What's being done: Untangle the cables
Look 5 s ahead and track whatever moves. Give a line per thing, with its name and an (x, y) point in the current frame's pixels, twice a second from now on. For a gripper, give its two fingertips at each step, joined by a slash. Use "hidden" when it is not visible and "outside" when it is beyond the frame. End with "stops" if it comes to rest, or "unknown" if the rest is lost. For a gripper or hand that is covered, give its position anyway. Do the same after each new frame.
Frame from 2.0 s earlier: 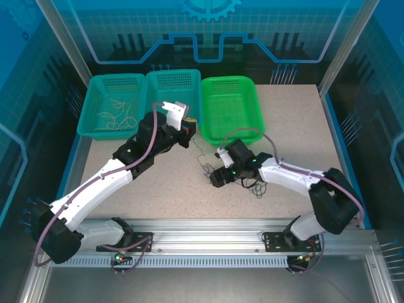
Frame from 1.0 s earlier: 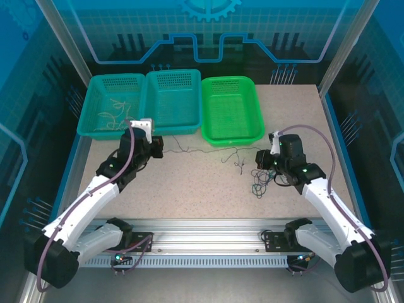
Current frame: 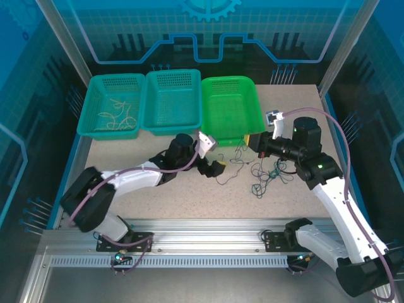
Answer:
thin black cable: (232, 165) (229, 163) (221, 163) (178, 125) (158, 81) (169, 98) (175, 110) stops
thin black cable: (241, 153) (238, 149) (242, 146) (260, 128) (297, 157) (270, 153) (257, 139) (233, 131) (230, 129) (225, 125) (225, 124)
thin black cable: (259, 167) (257, 166) (253, 171) (268, 182) (270, 181) (266, 176) (264, 166) (262, 159) stops
robot's left gripper: (214, 149)/(225, 164) (230, 146)/(241, 159) (234, 150)/(234, 150) (177, 83)/(177, 83) (155, 45)/(156, 45) (159, 66)/(170, 65) (186, 78)/(203, 85) (205, 104)/(219, 119) (204, 97)/(220, 109) (188, 103)/(197, 106) (191, 108)/(199, 111)
robot's right gripper: (246, 137)/(246, 137) (242, 134)/(242, 134) (256, 130)/(256, 130) (291, 155)/(291, 155) (289, 161)/(290, 161) (284, 155)/(284, 155) (271, 126)/(271, 126) (266, 121)/(267, 122) stops

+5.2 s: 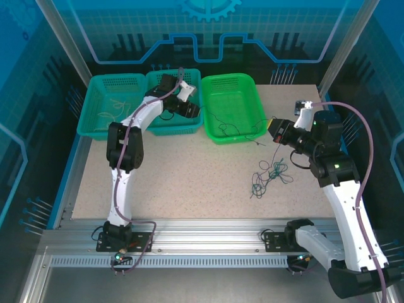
thin black cable: (175, 110) (175, 110) (180, 100) (174, 102) (169, 104) stops
thin black cable: (225, 124) (223, 123) (207, 112) (187, 105) (173, 100) (176, 101) stops
thin black cable: (264, 157) (262, 157) (261, 157) (261, 157) (259, 157) (247, 157) (235, 162) (221, 95) (178, 92) (179, 103) (180, 103)
robot's left gripper: (191, 110)/(198, 113) (195, 113)/(196, 113) (189, 87)/(189, 87) (160, 64)/(160, 64) (161, 88)/(172, 87) (215, 99)/(222, 114) (229, 119)/(230, 119) (205, 40)/(206, 41) (166, 22)/(166, 22) (163, 79)/(174, 77) (190, 92)/(202, 97)
robot's right gripper: (269, 122)/(269, 122) (267, 121)/(267, 121) (266, 121)/(266, 121) (266, 121)/(267, 121) (265, 121)/(265, 121) (239, 123)/(240, 123) (230, 126)/(231, 125) (237, 140)/(246, 137) (249, 142)/(264, 139) (261, 141)/(278, 145) (276, 159)/(292, 171)

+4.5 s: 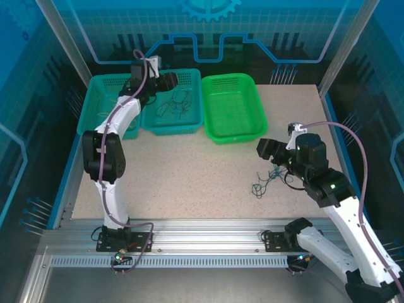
thin black cable: (261, 185) (261, 185) (261, 185) (257, 177) (252, 167) (247, 157) (247, 153) (246, 155) (242, 161) (241, 163) (241, 153)
thin green cable: (275, 174) (275, 175) (274, 177) (269, 168) (264, 158) (258, 148) (257, 144) (256, 149) (245, 163) (239, 171) (248, 164)
thin green cable: (280, 172) (280, 173) (280, 174) (276, 165) (272, 154) (267, 142) (267, 138) (266, 144) (254, 160) (243, 172) (252, 166)
robot's left gripper: (163, 79)/(175, 77) (191, 93)/(203, 99) (214, 124)/(223, 135) (220, 130)/(229, 141) (228, 137)/(236, 147) (236, 131)/(246, 136) (239, 144)/(248, 147) (245, 154)/(245, 154) (244, 146)/(244, 146) (246, 149)/(246, 149) (236, 137)/(236, 137)
robot's right gripper: (261, 141)/(279, 145) (277, 159)/(292, 171) (278, 168)/(292, 180) (274, 174)/(274, 174) (267, 156)/(267, 156) (263, 148)/(263, 148) (261, 144)/(261, 144) (264, 142)/(264, 142) (265, 167)/(274, 172) (240, 162)/(257, 160) (252, 166)/(262, 171)

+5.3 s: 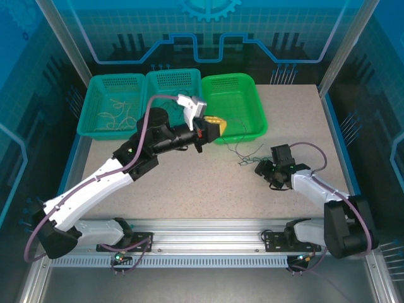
thin black cable: (236, 141) (220, 107) (207, 108) (204, 119) (210, 126) (206, 126) (201, 129) (158, 146) (151, 76) (157, 89) (162, 101)
thin green cable: (254, 159) (254, 150) (185, 152) (190, 157) (212, 163) (209, 161) (220, 158) (273, 177) (273, 179) (270, 171) (267, 162)
thin green cable: (261, 161) (262, 159) (186, 158) (189, 160) (214, 166) (211, 164) (221, 163) (276, 184) (274, 186) (270, 188) (266, 189)
robot's left gripper: (225, 123)/(225, 123) (198, 71)/(199, 71) (201, 81)/(202, 81) (197, 89)/(198, 90) (200, 105)/(201, 105) (199, 106)/(199, 106) (183, 106)/(184, 106) (134, 108)/(135, 108) (136, 58)/(136, 58) (146, 30)/(146, 30) (154, 95)/(167, 89)
robot's right gripper: (259, 170)/(270, 177) (262, 160)/(274, 167) (263, 165)/(265, 166) (233, 163)/(242, 162) (222, 167)/(231, 165) (209, 169)/(216, 162) (219, 157)/(220, 157) (274, 162)/(274, 162) (273, 163)/(273, 163) (274, 159)/(274, 159) (273, 157)/(273, 157)

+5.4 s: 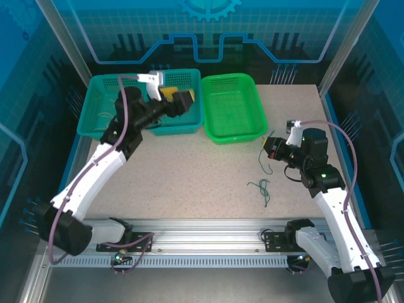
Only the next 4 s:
thin green cable: (264, 156) (251, 120) (230, 115) (219, 108) stops
thin green cable: (263, 190) (263, 190) (263, 190) (263, 190) (264, 191) (251, 150) (224, 112) (227, 114) (229, 115)
robot's left gripper: (176, 89)/(191, 91) (208, 136)/(217, 153) (199, 146)/(213, 163) (197, 150)/(211, 168) (196, 152)/(210, 170) (188, 148)/(205, 165) (168, 155)/(189, 165) (141, 161)/(165, 164) (131, 147)/(155, 148)
robot's right gripper: (264, 141)/(264, 141) (251, 100)/(252, 100) (230, 96)/(238, 98) (258, 140)/(273, 145) (259, 189)/(270, 193) (252, 140)/(252, 140) (218, 108)/(223, 109) (258, 128)/(272, 129) (276, 151)/(295, 153)

